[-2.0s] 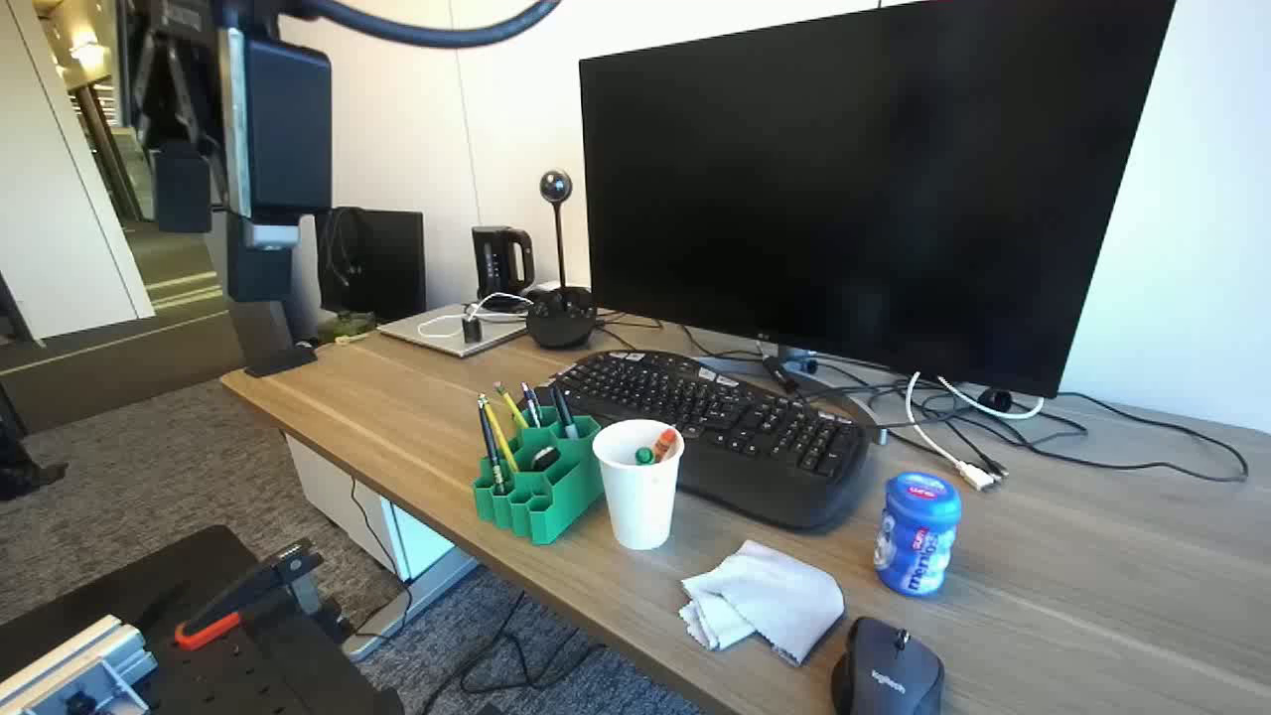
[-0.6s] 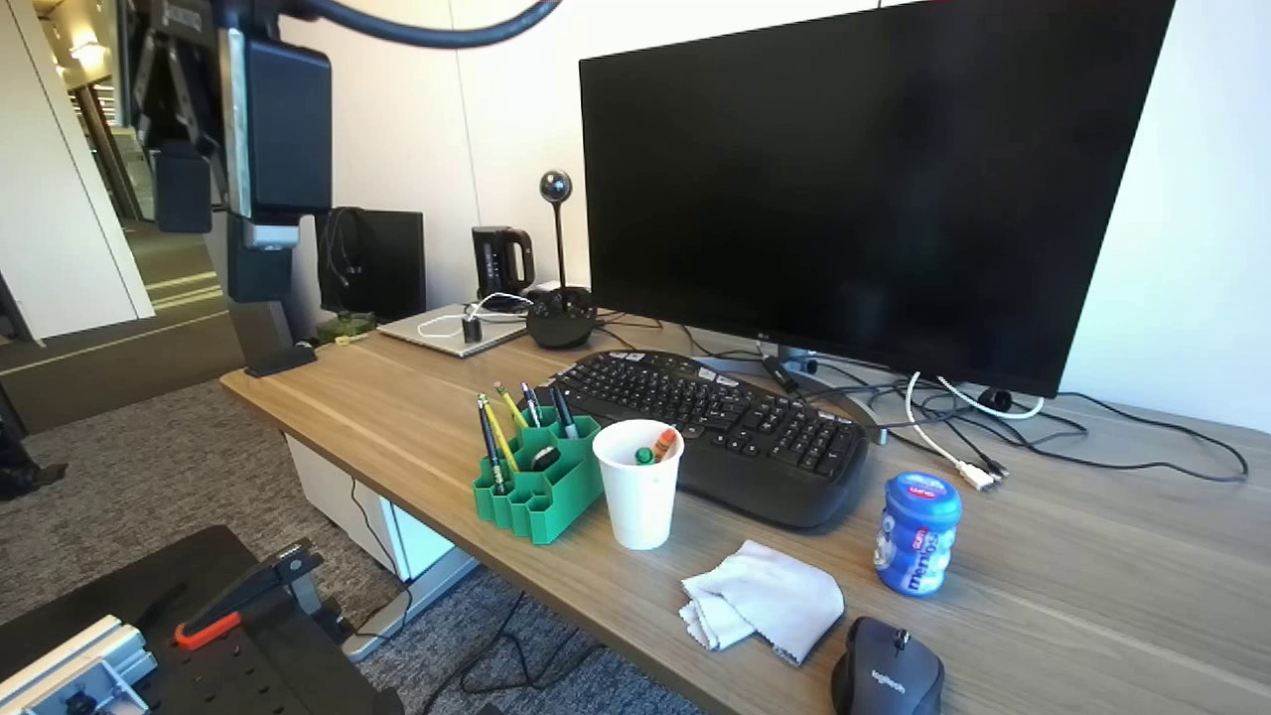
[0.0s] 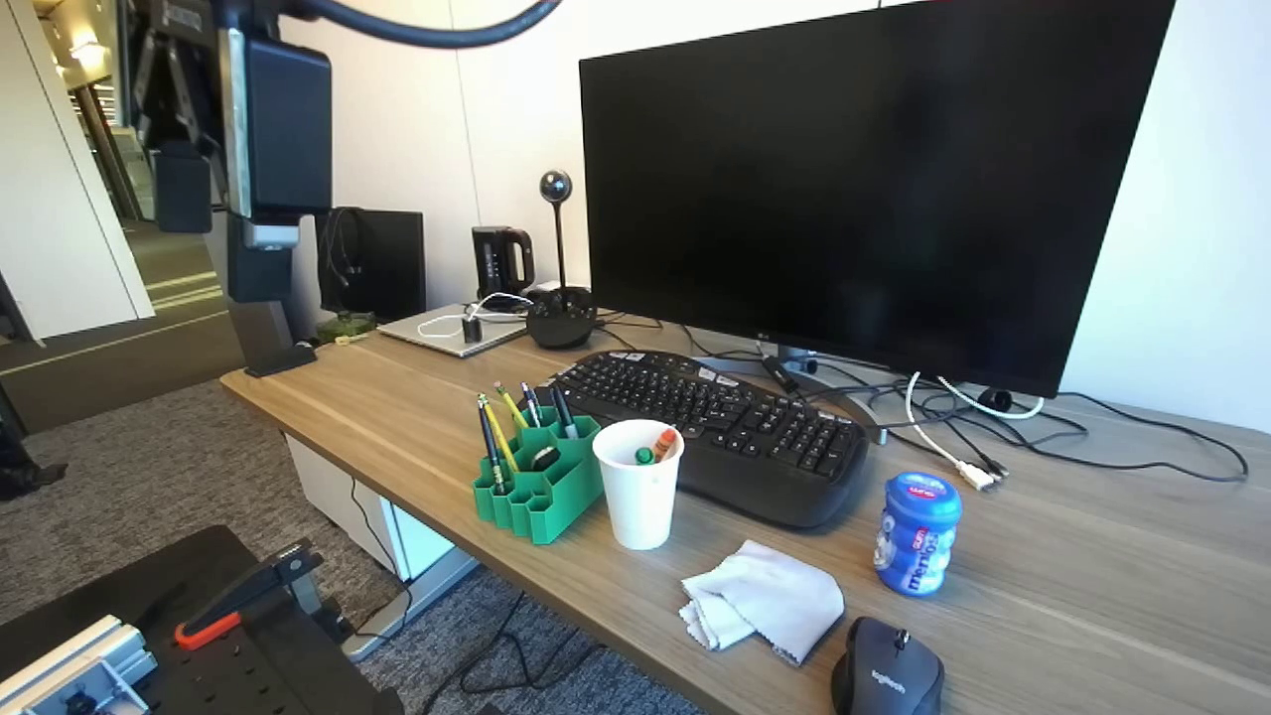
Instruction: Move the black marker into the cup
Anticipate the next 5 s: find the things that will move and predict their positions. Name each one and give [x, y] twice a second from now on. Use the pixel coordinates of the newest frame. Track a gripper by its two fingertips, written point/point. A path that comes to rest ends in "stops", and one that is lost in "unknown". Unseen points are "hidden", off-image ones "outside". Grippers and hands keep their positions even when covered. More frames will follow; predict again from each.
gripper: [258, 297]/[188, 235] [258, 297]/[188, 235] [258, 297]/[188, 235] [258, 297]/[188, 235] [262, 297]/[191, 236] [347, 291]/[281, 246] [407, 299]/[340, 262] [411, 297]/[343, 260] [411, 297]/[343, 260] [418, 316]/[347, 283] [469, 334]/[396, 310]

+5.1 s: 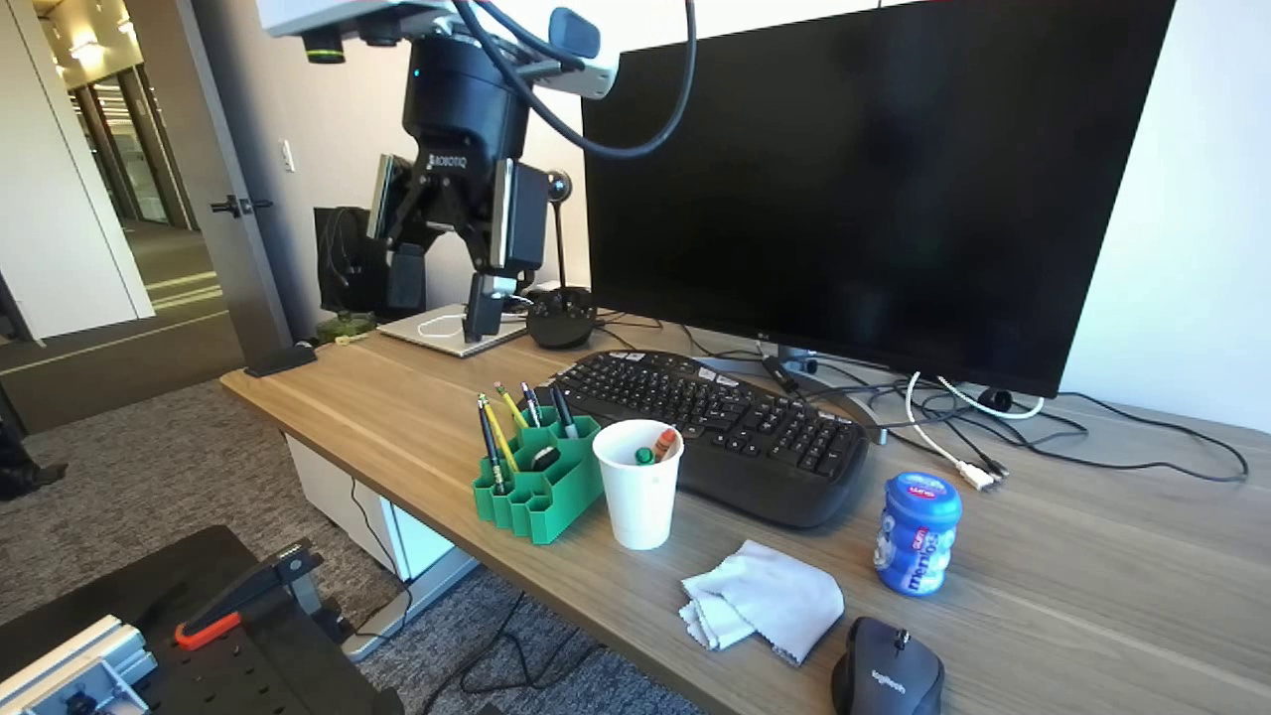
gripper: [481, 333]/[407, 309] [525, 312]/[447, 292] [574, 301]/[488, 286] [606, 304]/[513, 296] [608, 317]/[517, 308] [603, 336]/[516, 324] [602, 343]/[520, 326] [609, 373]/[536, 352] [636, 378]/[568, 357] [648, 386]/[582, 365] [653, 400]/[586, 378]

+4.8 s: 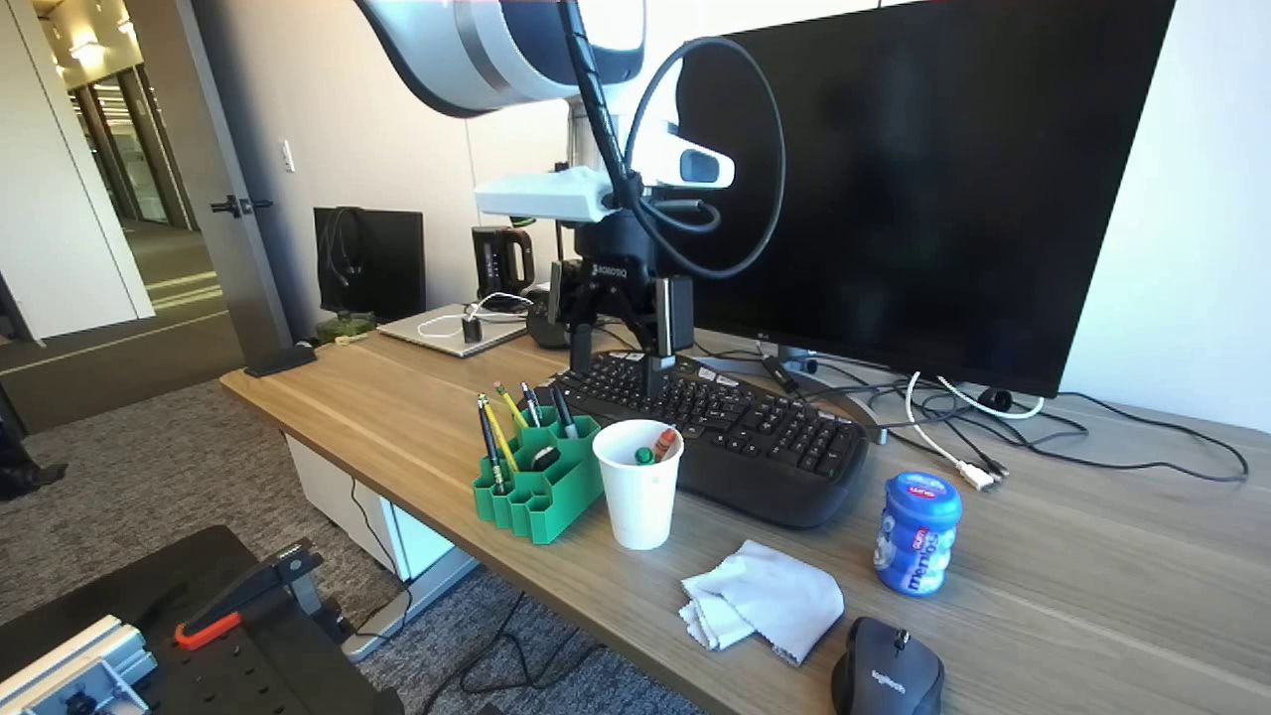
gripper: [651, 395]/[584, 373] [653, 410]/[587, 387] [642, 431]/[577, 406] [638, 434]/[585, 407] [638, 436]/[587, 408] [665, 390]/[610, 368] [688, 380]/[627, 361] [651, 384]/[589, 365] [630, 378]/[571, 357] [641, 375]/[571, 354] [679, 346]/[605, 332]

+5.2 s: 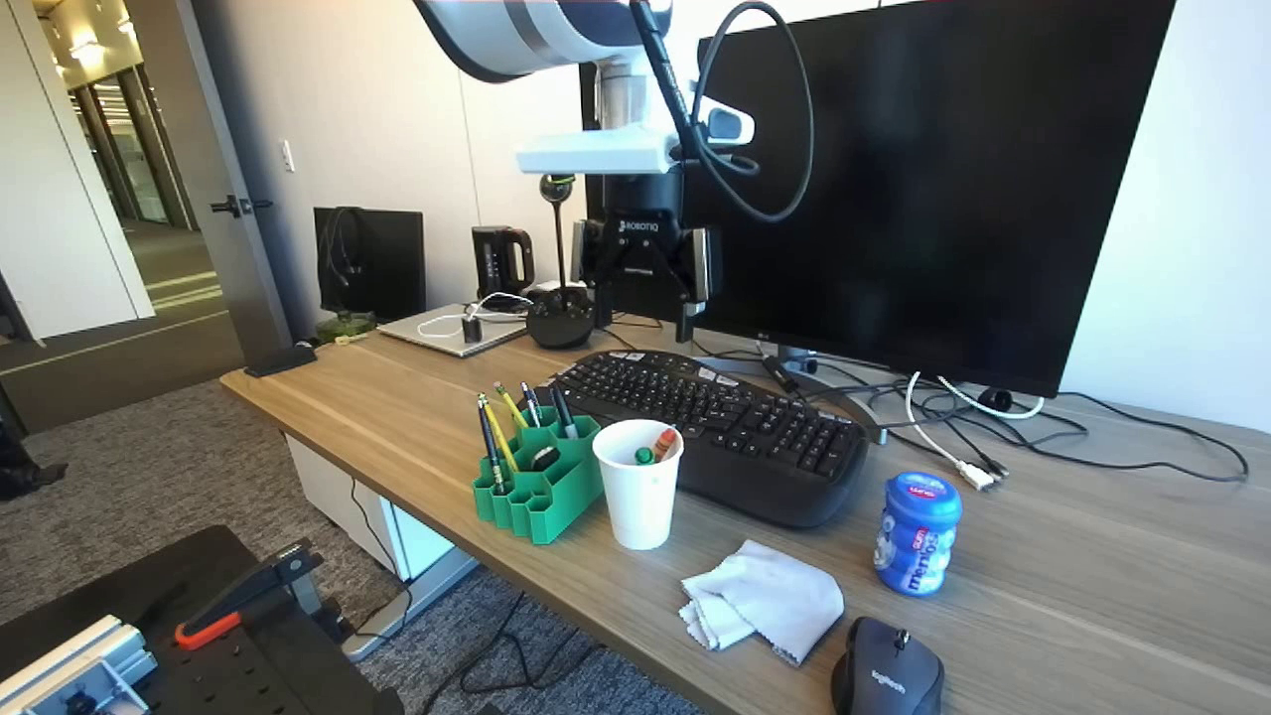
gripper: [682, 340]/[608, 328] [670, 345]/[593, 333] [663, 353]/[586, 339] [663, 353]/[585, 339] [667, 358]/[592, 344] [672, 361]/[597, 348] [677, 379]/[600, 363] [679, 409]/[599, 391] [683, 430]/[604, 413] [677, 433]/[603, 415] [677, 440]/[603, 420]

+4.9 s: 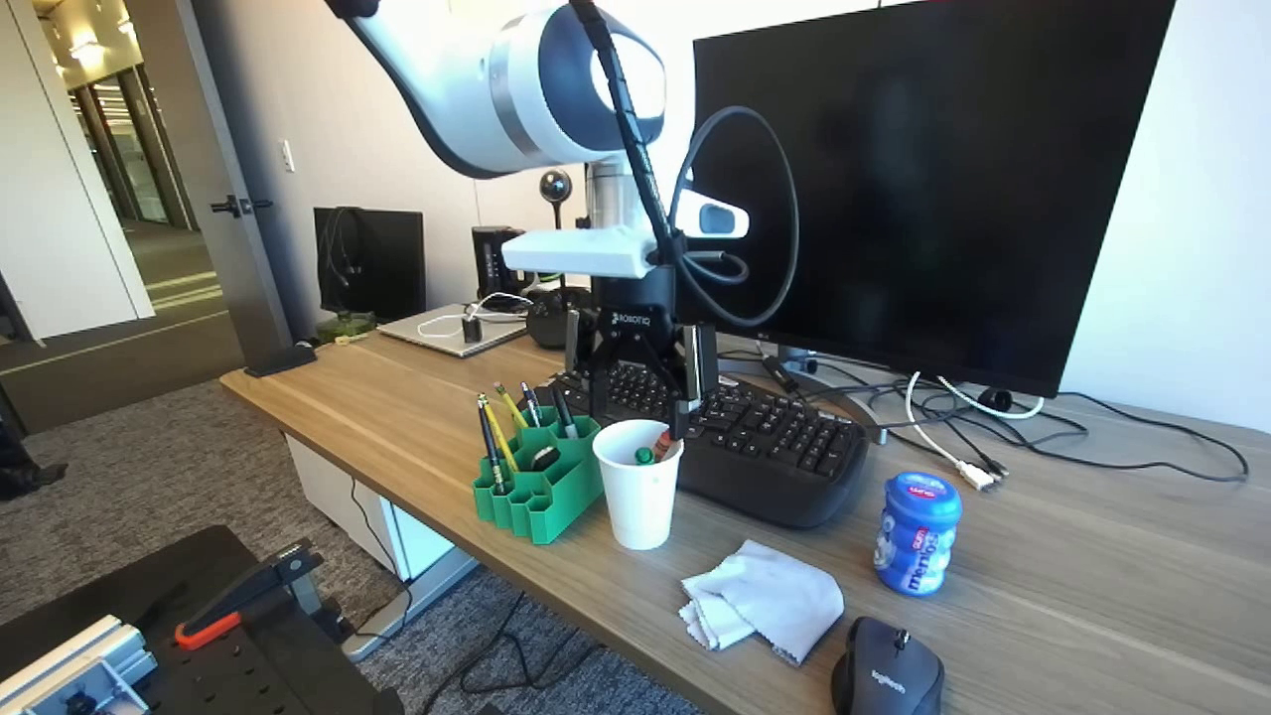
gripper: [677, 437]/[603, 418] [673, 448]/[600, 429] [668, 451]/[596, 432] [666, 468]/[596, 447] [666, 468]/[596, 446] [670, 461]/[600, 440] [676, 449]/[606, 429] [670, 450]/[609, 433] [649, 455]/[625, 448] [641, 454]/[632, 452] [658, 455]/[617, 444]

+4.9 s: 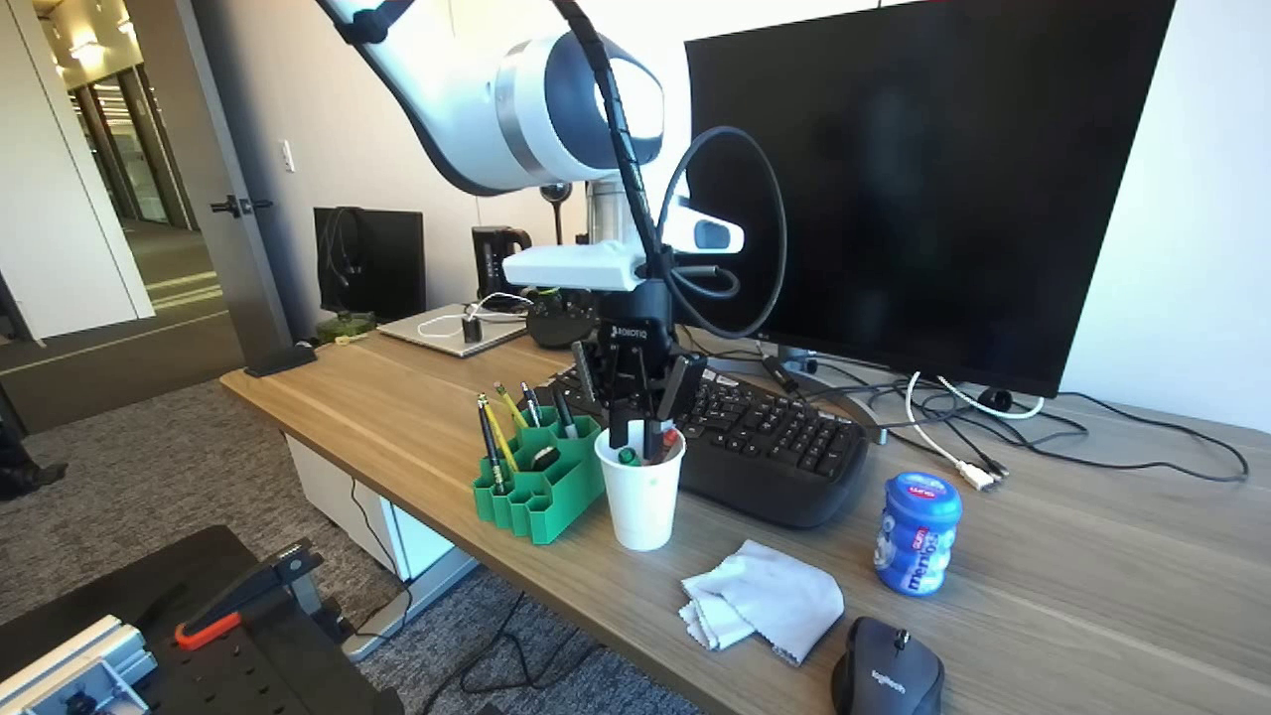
gripper: [653, 456]/[622, 447] [672, 450]/[605, 432] [664, 459]/[593, 439] [659, 462]/[588, 441] [647, 467]/[595, 451] [627, 464]/[616, 461] [622, 462]/[621, 462] [640, 458]/[611, 450] [664, 443]/[598, 426] stops

